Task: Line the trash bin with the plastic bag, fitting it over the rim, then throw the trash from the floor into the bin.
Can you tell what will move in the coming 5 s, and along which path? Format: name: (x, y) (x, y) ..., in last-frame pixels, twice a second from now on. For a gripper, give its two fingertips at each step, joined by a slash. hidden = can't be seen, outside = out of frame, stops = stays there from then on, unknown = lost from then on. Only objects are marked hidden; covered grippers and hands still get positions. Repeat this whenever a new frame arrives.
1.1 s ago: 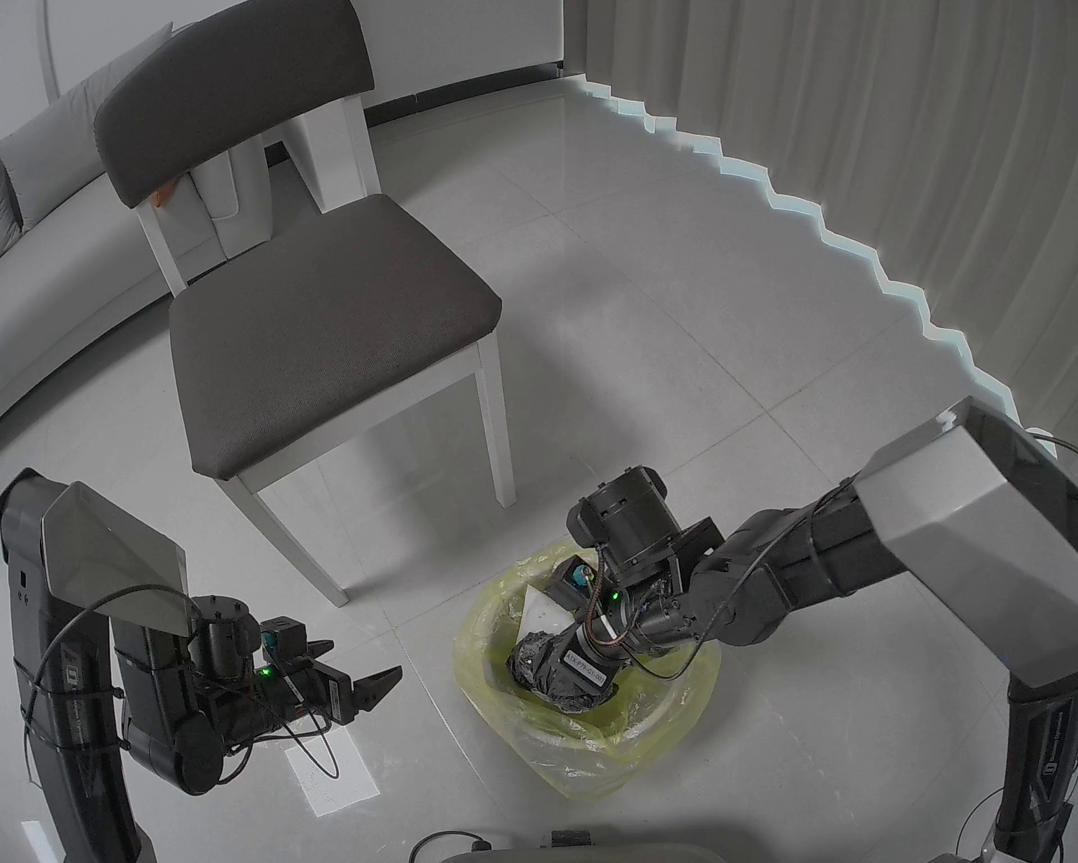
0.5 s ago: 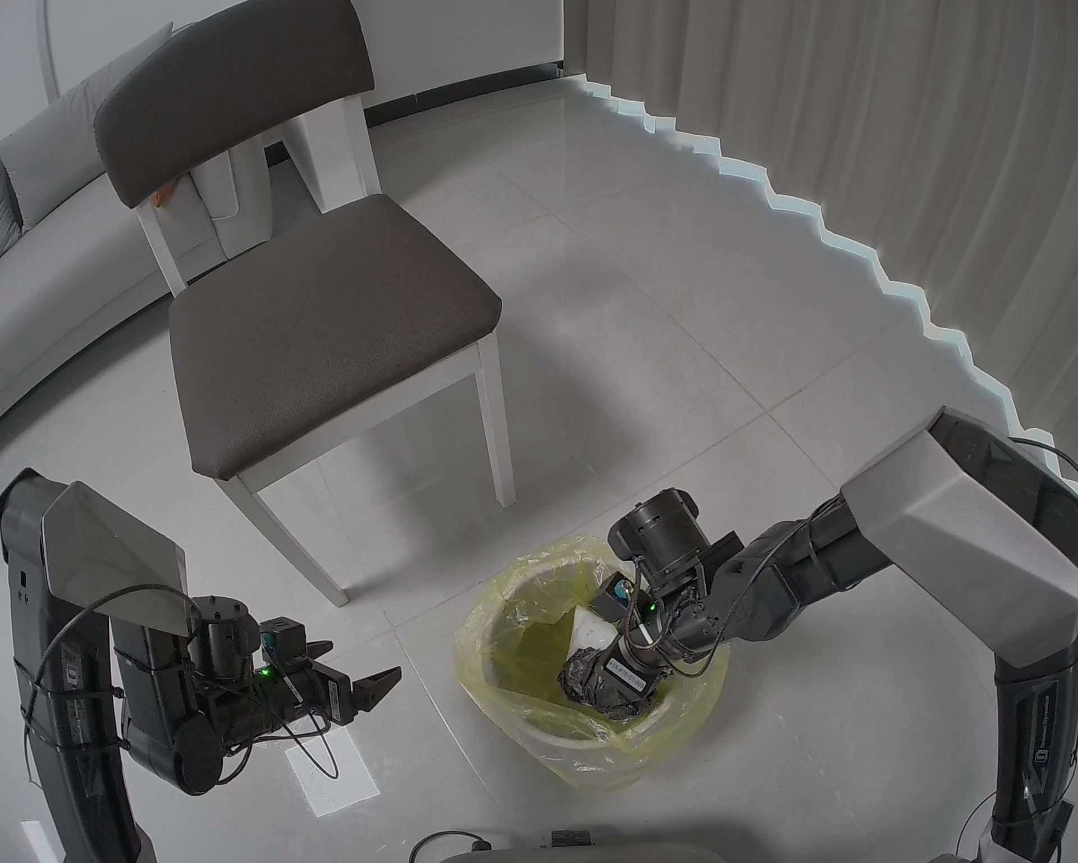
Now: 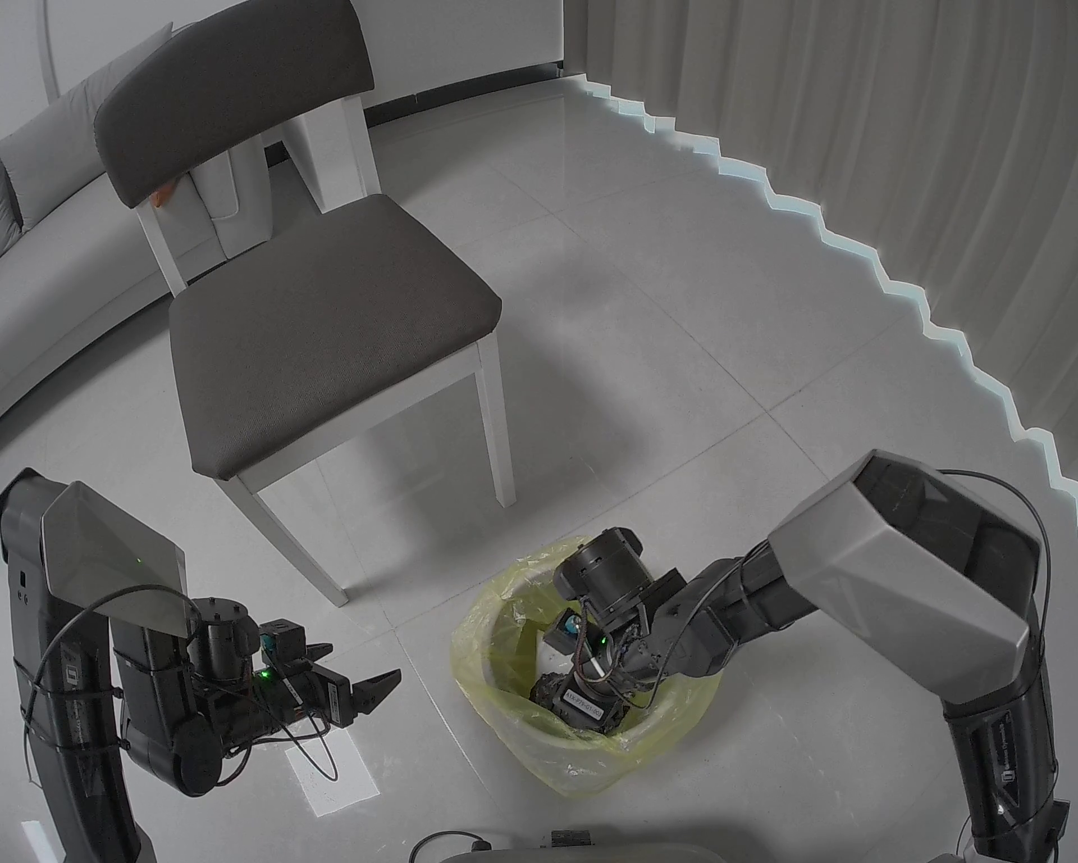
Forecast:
white paper scrap: (559, 664) hidden (581, 683) stops
robot's left gripper: (334, 652)/(399, 679) (348, 650)/(413, 679) (404, 629)/(470, 657) (405, 620)/(468, 644) (414, 629)/(476, 651) (416, 615)/(479, 640) (401, 608)/(468, 634) (378, 578)/(447, 606) (285, 497)/(360, 522) (180, 514)/(255, 553) (67, 605)/(130, 682)
robot's right gripper: (568, 683)/(570, 679) (550, 701)/(595, 634) (622, 647)/(676, 580) (715, 613)/(771, 552) (716, 629)/(770, 573) (713, 647)/(760, 595) (688, 648)/(733, 597) (743, 586)/(795, 534) (868, 470)/(936, 429) (1058, 510)/outside (1077, 667)/outside

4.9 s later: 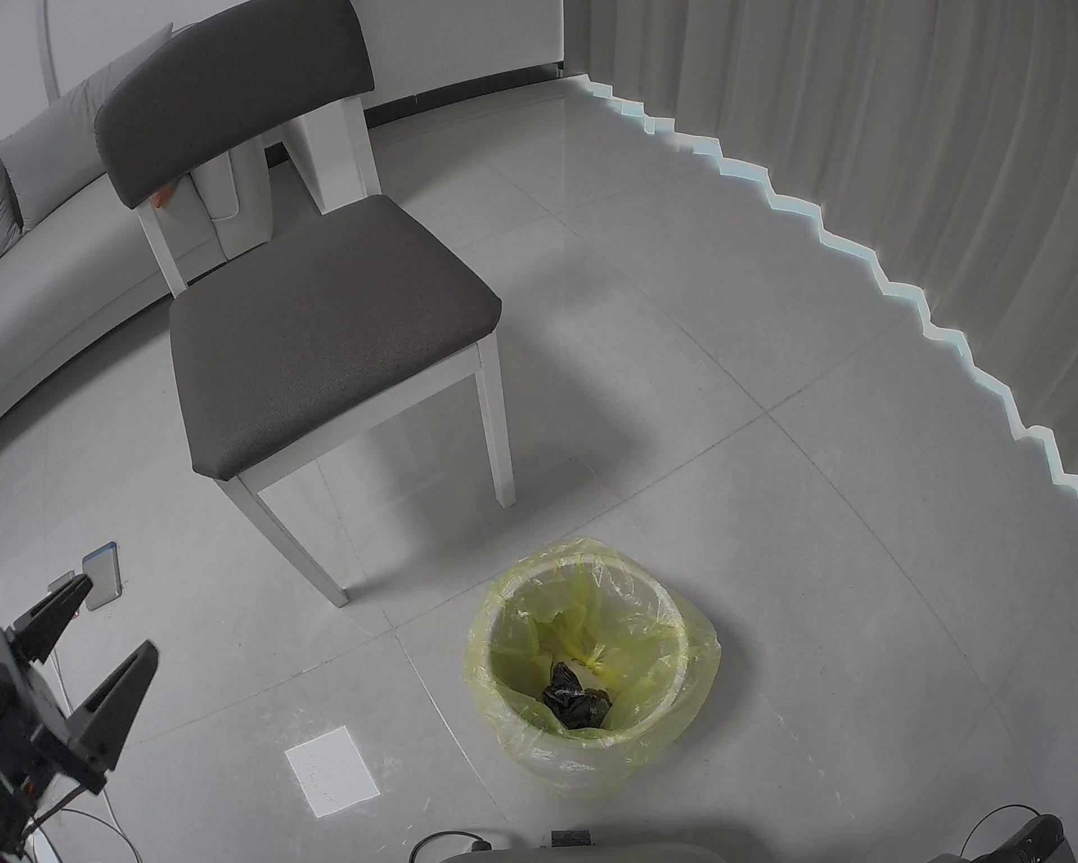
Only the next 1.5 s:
robot's left gripper: (92, 585)/(157, 654) (60, 698)/(141, 768) (59, 724)/(137, 768) (54, 723)/(131, 763)
robot's right gripper: outside (1023, 716)/(1077, 672) (1040, 699)/outside (1038, 701)/outside

